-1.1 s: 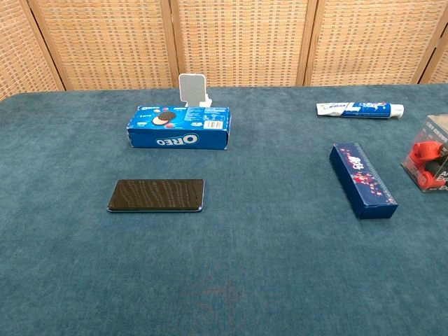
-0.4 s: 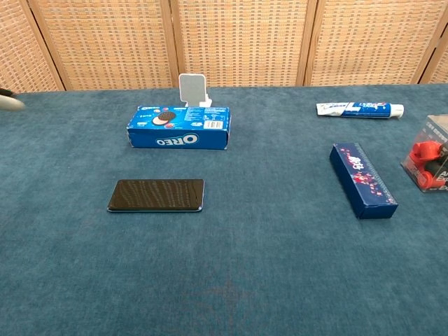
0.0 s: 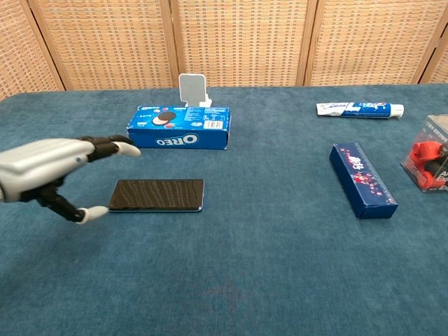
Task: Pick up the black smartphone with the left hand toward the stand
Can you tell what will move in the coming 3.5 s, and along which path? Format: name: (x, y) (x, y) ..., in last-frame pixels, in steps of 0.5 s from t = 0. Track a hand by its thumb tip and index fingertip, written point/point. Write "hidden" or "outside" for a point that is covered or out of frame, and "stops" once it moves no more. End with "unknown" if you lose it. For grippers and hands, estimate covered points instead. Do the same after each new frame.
black smartphone with light blue back: (158, 195) (158, 195) (158, 195) (159, 186) (155, 172) (167, 164) (172, 167) (172, 167)
left five-fingered robot hand: (108, 209)/(140, 153) (152, 214)/(176, 170) (159, 215)/(182, 175) (155, 198)/(180, 176) (149, 171)/(174, 171) (178, 161)/(203, 136) (182, 153)/(206, 85) (32, 148)/(54, 65)

